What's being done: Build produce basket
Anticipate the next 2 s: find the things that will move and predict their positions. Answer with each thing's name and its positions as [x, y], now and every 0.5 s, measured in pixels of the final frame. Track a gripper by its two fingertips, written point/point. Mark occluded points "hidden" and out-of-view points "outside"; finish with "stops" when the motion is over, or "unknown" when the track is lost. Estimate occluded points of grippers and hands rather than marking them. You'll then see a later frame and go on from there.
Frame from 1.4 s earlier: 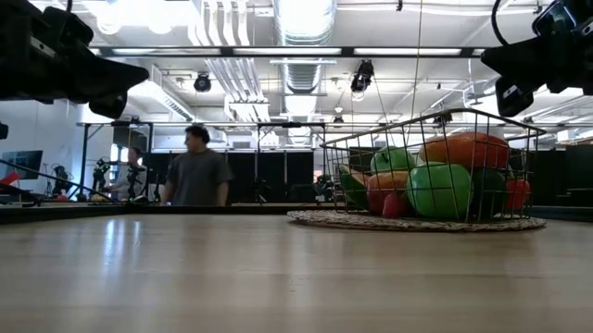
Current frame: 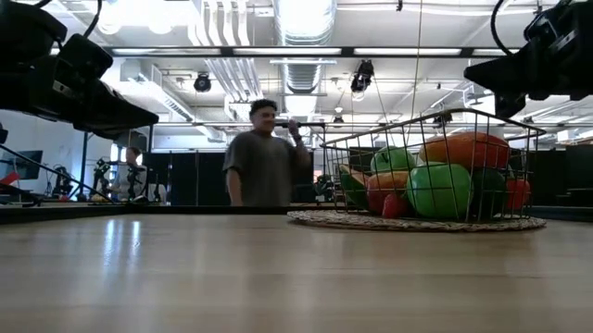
robot's right gripper: [468, 77]/[468, 77] [468, 79]/[468, 79] [467, 93]/[467, 94] stops

